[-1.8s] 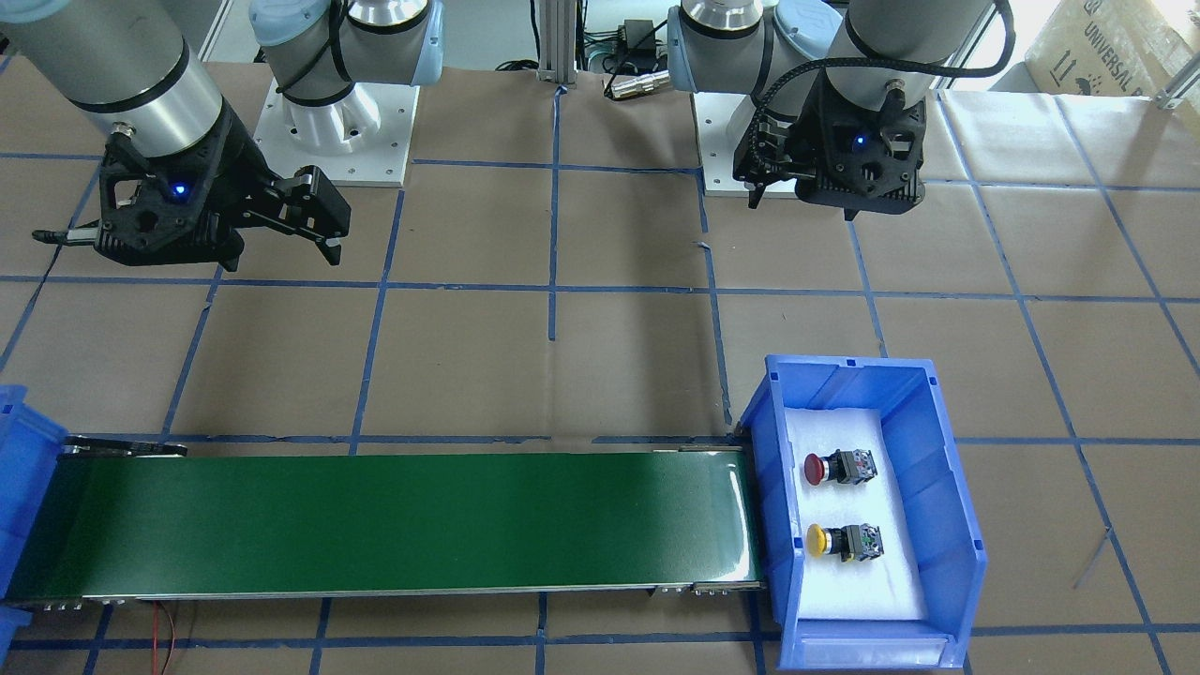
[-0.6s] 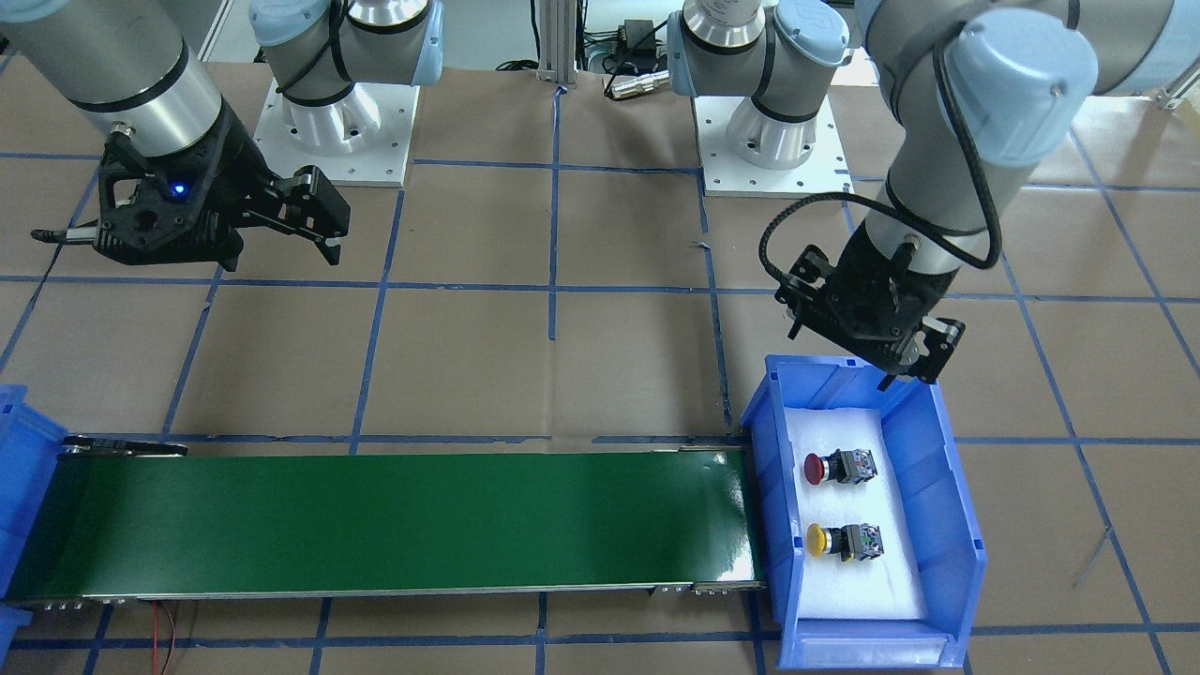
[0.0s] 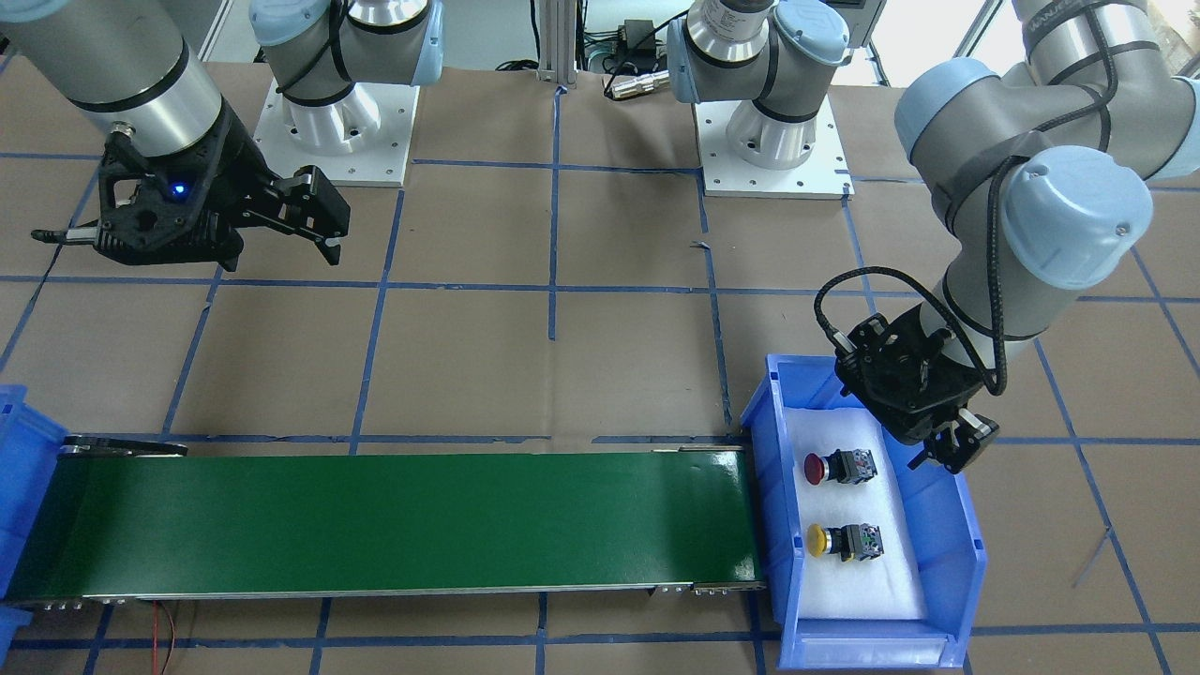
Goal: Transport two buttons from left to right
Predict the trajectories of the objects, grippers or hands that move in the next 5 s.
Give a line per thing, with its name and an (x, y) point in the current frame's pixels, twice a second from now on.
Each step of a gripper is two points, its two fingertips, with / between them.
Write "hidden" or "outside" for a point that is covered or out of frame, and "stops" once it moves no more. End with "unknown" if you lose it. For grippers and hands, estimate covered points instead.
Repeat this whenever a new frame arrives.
red push button: (840, 467) (840, 467) (845, 471) (851, 476) (856, 481) (801, 494) (736, 507) (690, 516) (677, 518) (663, 520) (650, 521)
robot's left gripper: (910, 460)/(849, 394) (876, 494)/(843, 425) (857, 503)/(830, 438) (848, 501)/(825, 441) (857, 492)/(838, 461) (875, 508)/(839, 486) (770, 506)/(730, 495) (699, 519)/(662, 516) (697, 522)/(650, 519) (764, 487)/(679, 477) (873, 502)/(788, 453)

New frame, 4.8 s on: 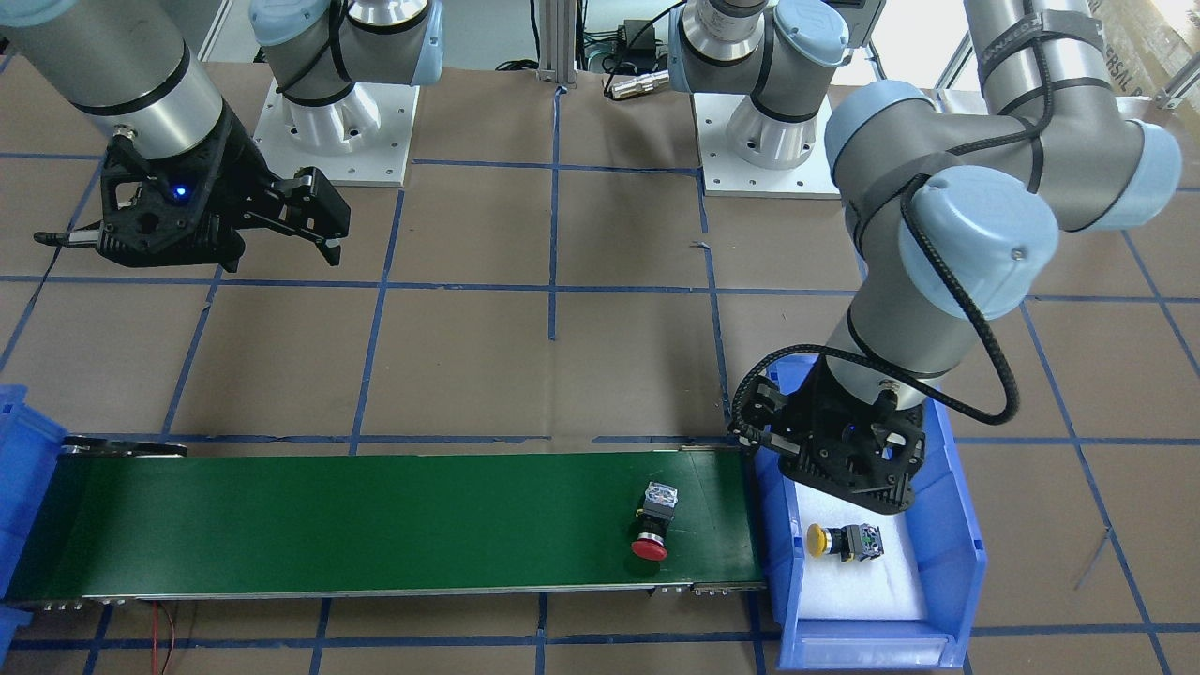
red push button: (654, 521) (642, 521) (630, 521) (618, 522) (605, 523) (593, 523) (580, 523) (568, 523) (557, 523) (544, 523) (531, 523)
yellow push button: (846, 542) (846, 542) (846, 542) (854, 545) (871, 551) (867, 532) (849, 497) (779, 512) (707, 531) (698, 529) (689, 527)
robot's left gripper: (838, 490)/(750, 457) (914, 523)/(846, 453) (884, 552)/(854, 476) (866, 581)/(844, 508) (873, 570)/(857, 533) (925, 545)/(891, 519) (881, 484)/(841, 471) (763, 487)/(725, 484) (722, 513)/(688, 513) (744, 503)/(686, 506) (820, 378)/(730, 375)
robot's right gripper: (333, 258)/(241, 264) (335, 258)/(242, 264) (335, 258)/(243, 264) (335, 258)/(242, 264) (334, 258)/(241, 264) (333, 255)/(240, 261) (324, 245)/(226, 250) stops

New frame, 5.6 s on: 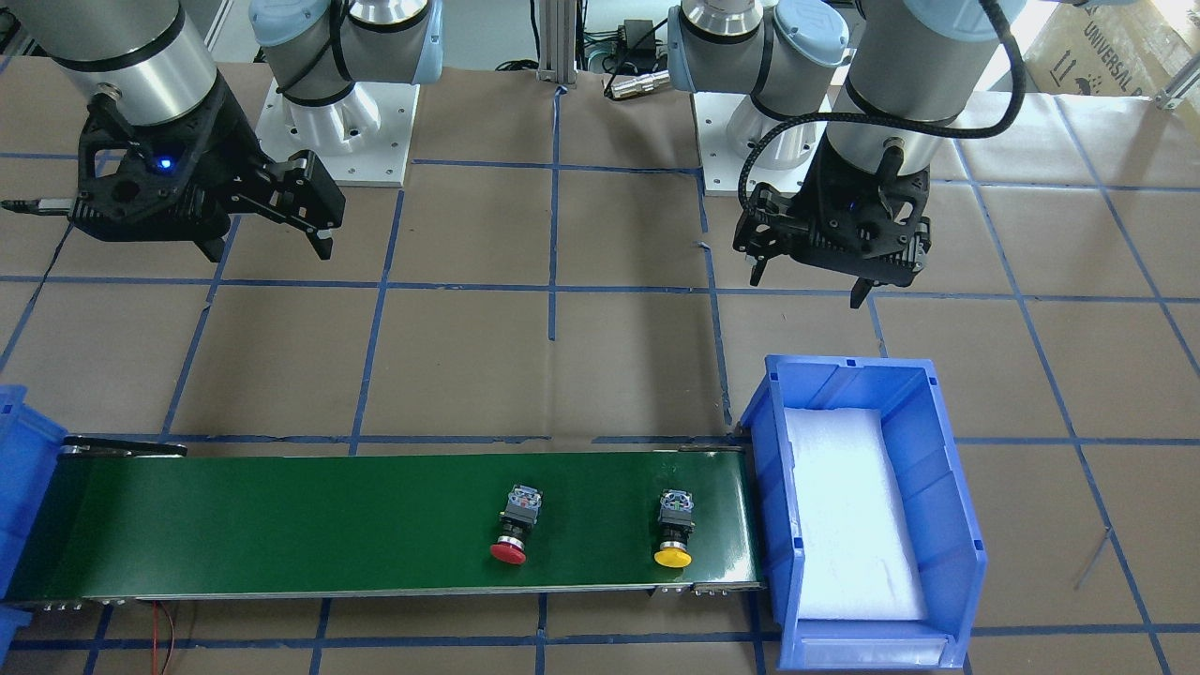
red push button: (516, 525) (504, 525) (492, 525) (480, 525) (469, 525) (457, 525) (445, 525) (433, 526) (421, 526) (409, 527) (398, 527)
yellow push button: (673, 529) (661, 529) (650, 529) (640, 529) (628, 529) (617, 529) (605, 529) (593, 529) (582, 530) (570, 531) (557, 531)
robot's left gripper: (849, 300)/(758, 280) (859, 273)/(770, 266) (862, 273)/(773, 266) stops
robot's right gripper: (323, 252)/(225, 254) (321, 258)/(222, 260) (324, 260)/(225, 262) (326, 260)/(228, 262) (322, 273)/(224, 276) (321, 278)/(223, 281) (319, 281)/(221, 284) (327, 297)/(232, 299) (371, 378)/(283, 378) (386, 399)/(302, 400) (387, 404)/(303, 405)

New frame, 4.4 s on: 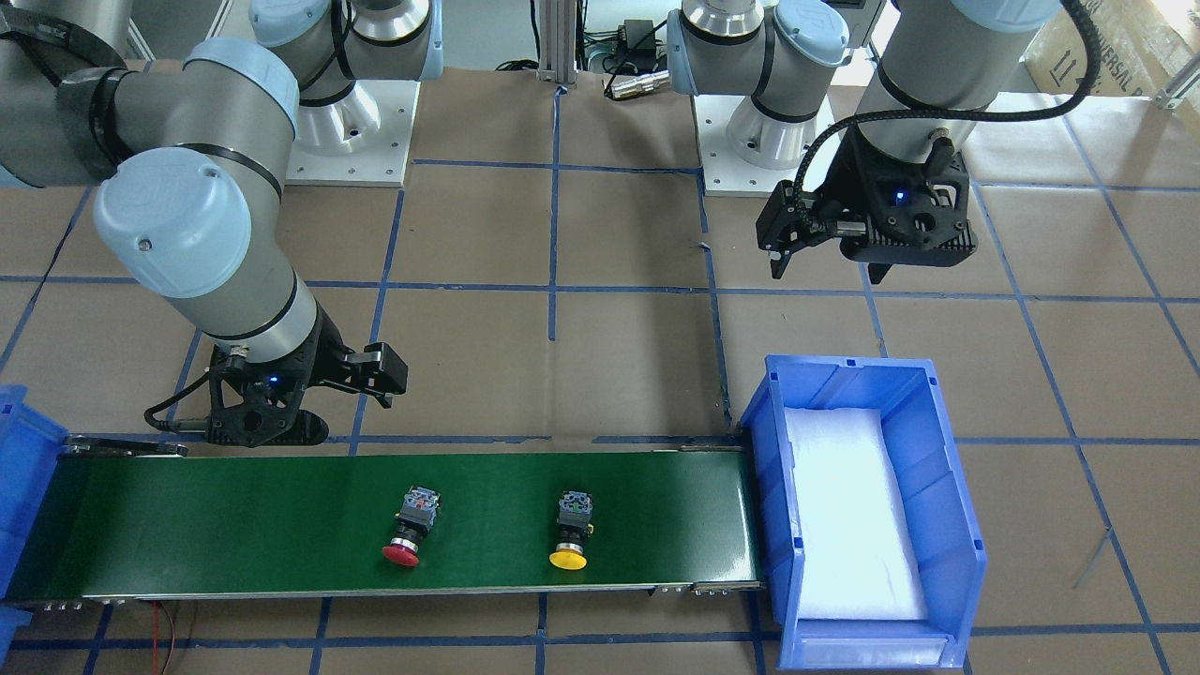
red push button: (411, 527) (400, 527) (388, 527) (377, 527) (364, 527) (351, 527) (340, 528) (329, 529) (317, 529) (300, 530) (175, 529)
yellow push button: (572, 531) (560, 531) (548, 531) (538, 531) (525, 531) (513, 531) (501, 531) (490, 531) (478, 533) (466, 533) (454, 533)
robot's right gripper: (386, 398)/(301, 399) (387, 403)/(303, 404) (384, 407)/(301, 408) (382, 409)/(297, 410) (380, 410)/(294, 411) (370, 427)/(284, 428) (370, 469)/(288, 468) (372, 495)/(293, 493) (366, 499)/(297, 496) (334, 504)/(300, 502) (259, 513)/(220, 511)

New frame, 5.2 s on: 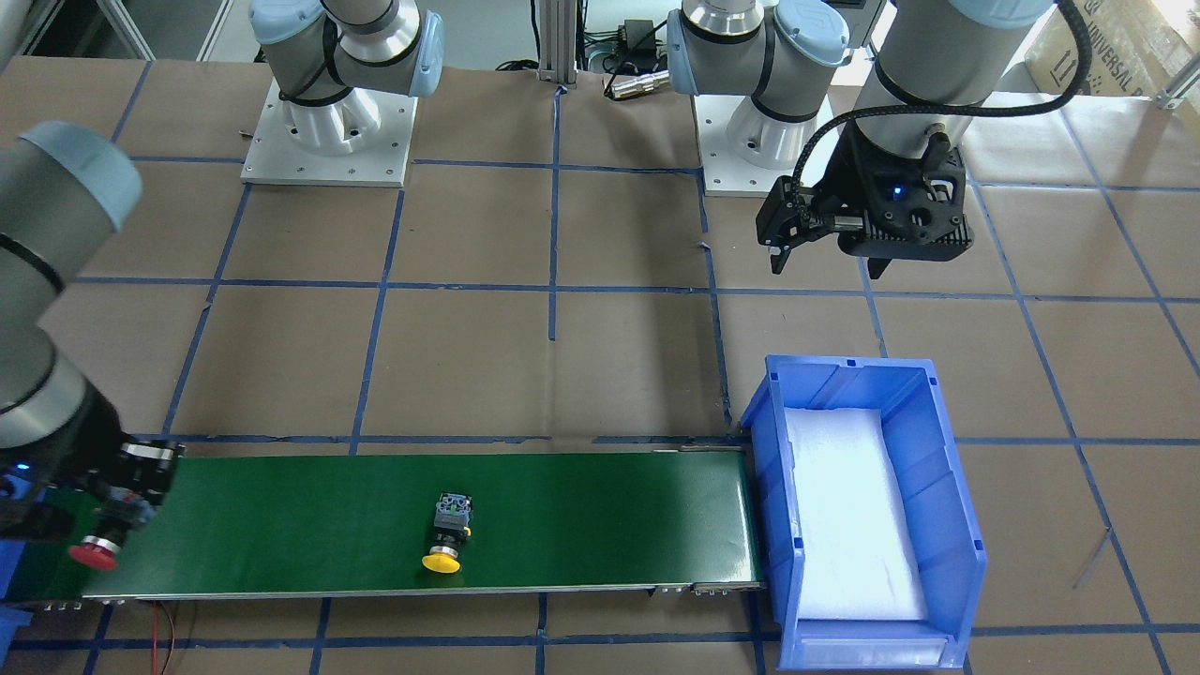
yellow push button: (448, 533) (437, 533) (425, 533) (413, 533) (401, 533) (388, 533) (376, 534) (362, 534) (348, 535) (330, 536) (313, 537)
robot's right gripper: (169, 498)/(127, 497) outside outside outside outside outside (5, 463)/outside (215, 472)/(122, 490) (332, 493)/(244, 500) (397, 506)/(316, 506) (359, 514)/(298, 514)

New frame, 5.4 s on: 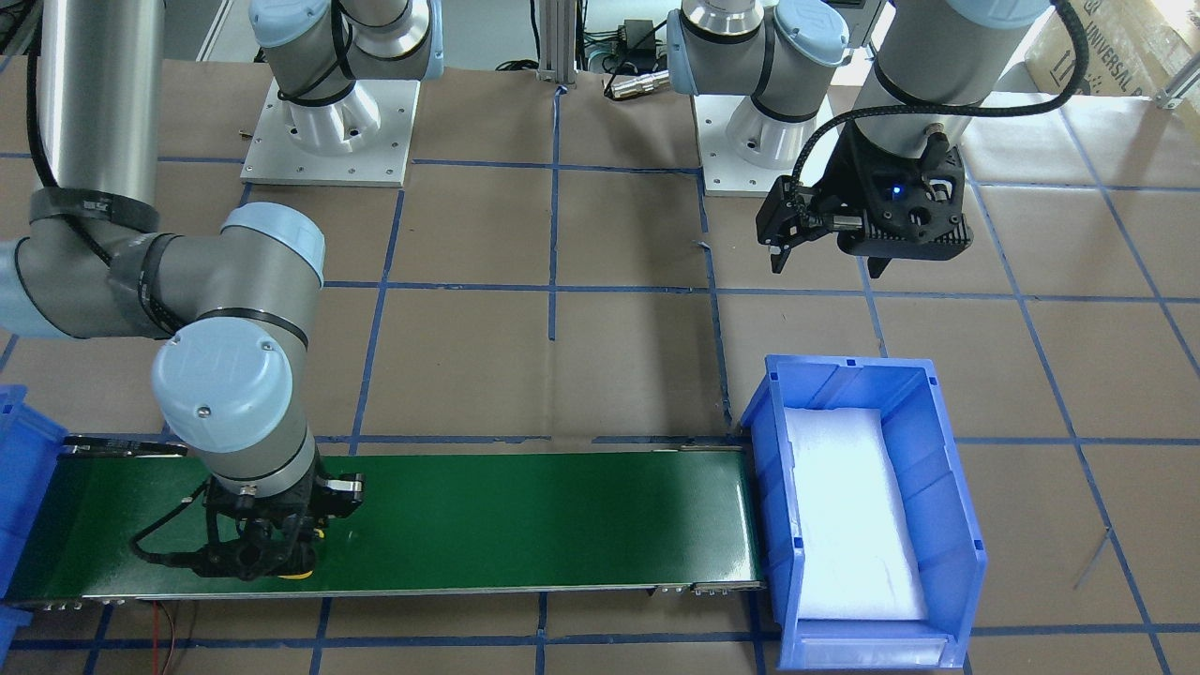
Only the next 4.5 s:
yellow push button: (300, 538) (147, 525) hidden hidden hidden hidden hidden hidden hidden hidden
robot's right gripper: (324, 517)/(286, 518) (185, 496)/(143, 499) outside outside outside outside outside outside outside outside

